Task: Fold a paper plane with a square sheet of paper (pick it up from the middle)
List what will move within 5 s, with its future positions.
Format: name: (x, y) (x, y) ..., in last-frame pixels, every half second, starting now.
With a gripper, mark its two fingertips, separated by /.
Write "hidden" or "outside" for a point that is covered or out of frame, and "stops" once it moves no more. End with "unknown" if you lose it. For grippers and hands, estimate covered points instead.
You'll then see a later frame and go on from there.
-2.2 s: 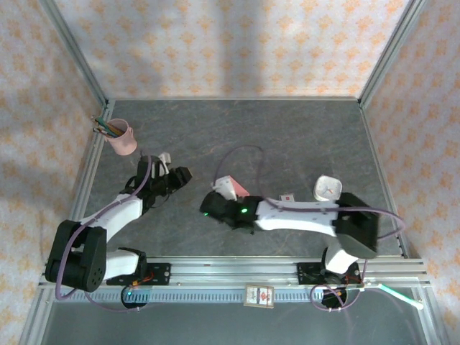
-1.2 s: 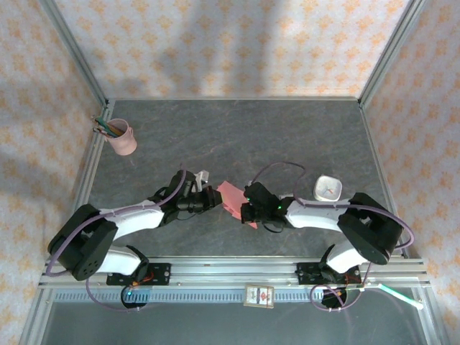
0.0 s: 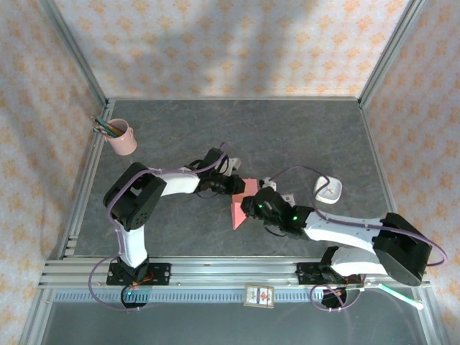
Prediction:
robot's left gripper: (242, 189)/(245, 189) (241, 199)/(242, 199) (238, 207)/(238, 207) (233, 210)/(233, 210) (232, 210)/(232, 210) (232, 210)/(232, 210) (230, 202)/(234, 202) (231, 209)/(239, 215) (231, 204)/(240, 210) (232, 205)/(239, 210) (236, 208)/(237, 209)
robot's right gripper: (243, 202)/(247, 203) (262, 188)/(270, 190) (258, 191)/(269, 193) (248, 199)/(259, 202) (246, 203)/(256, 206) (249, 203)/(251, 204) (251, 203)/(251, 203) stops

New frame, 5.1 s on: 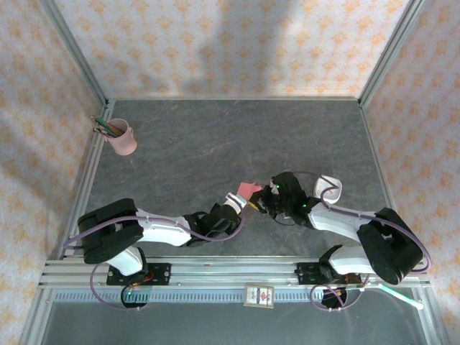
pink folded paper: (244, 197) (244, 197) (244, 197) (244, 198) (244, 199) (245, 202) (244, 205) (243, 206) stops
robot's left gripper: (237, 209)/(237, 210) (237, 210)/(241, 214) (235, 209)/(240, 213) (237, 212)/(237, 213) (237, 213)/(238, 213) (237, 217)/(237, 217) (237, 220)/(237, 220) stops
robot's right gripper: (249, 200)/(249, 200) (250, 201)/(250, 201) (249, 201)/(249, 201) (249, 203)/(249, 203) (253, 191)/(256, 194) (255, 183)/(261, 186) (254, 183)/(262, 186) (252, 189)/(260, 190) (243, 204)/(246, 203) stops

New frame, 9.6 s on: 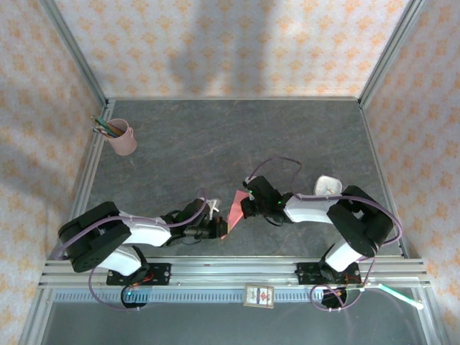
robot's left gripper: (229, 229)/(229, 229) (230, 231)/(231, 231) (229, 232)/(229, 232) (227, 233)/(227, 233) (226, 234)/(226, 234) (223, 237)/(224, 237) (228, 233)/(228, 233) (229, 227)/(229, 227) stops
robot's right gripper: (244, 205)/(244, 205) (244, 205)/(244, 205) (244, 205)/(244, 205) (244, 205)/(244, 205) (244, 204)/(244, 204) (244, 204)/(244, 204) (244, 204)/(244, 204) (243, 204)/(244, 204) (243, 204)/(244, 204) (243, 203)/(245, 202) (239, 214)/(239, 214)

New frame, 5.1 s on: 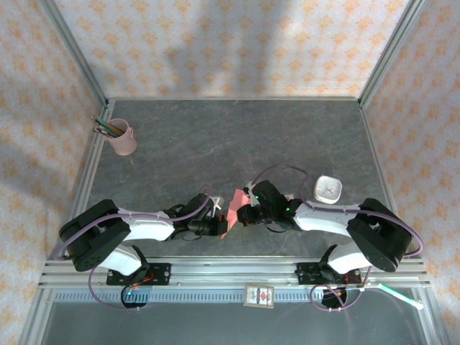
robot's left gripper: (227, 228)/(228, 228) (227, 228)/(228, 228) (227, 227)/(227, 227) (227, 227)/(227, 227) (227, 227)/(227, 227) (227, 227)/(227, 227) (227, 226)/(228, 226) (229, 225)/(229, 225) (219, 204)/(228, 204) (203, 201)/(214, 199) (204, 203)/(215, 202)
robot's right gripper: (238, 216)/(238, 216) (232, 220)/(232, 220) (232, 220)/(232, 220) (237, 213)/(237, 213) (240, 207)/(240, 207) (246, 200)/(246, 200) (254, 190)/(254, 190) (259, 177)/(259, 177) (249, 187)/(258, 188) (232, 200)/(250, 203) (239, 196)/(252, 200)

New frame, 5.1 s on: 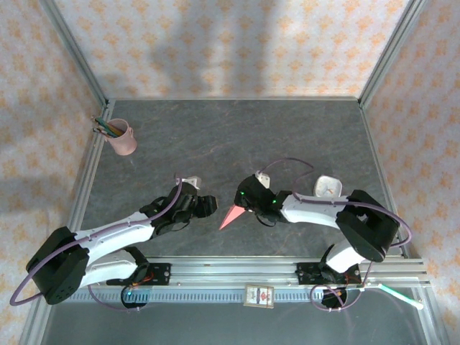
pink folded paper: (239, 204) (241, 205) (242, 205) (245, 207) (228, 201) (224, 201) (225, 203) (225, 202) (227, 200) (228, 198) (224, 183)
robot's left gripper: (204, 203)/(215, 202) (205, 205)/(216, 204) (205, 206)/(217, 204) (206, 204)/(218, 203) (192, 197)/(204, 192) (212, 200)/(218, 198) (216, 204)/(223, 201) (220, 203)/(227, 200) (226, 199)/(230, 198) (230, 194)/(231, 194) (221, 178)/(221, 178)
robot's right gripper: (240, 197)/(252, 200) (238, 198)/(253, 202) (243, 197)/(250, 199) (248, 198)/(248, 198) (230, 187)/(230, 187) (233, 194)/(233, 194) (233, 195)/(233, 195) (233, 195)/(233, 195) (233, 194)/(233, 194) (235, 192)/(236, 193) (244, 182)/(249, 183)

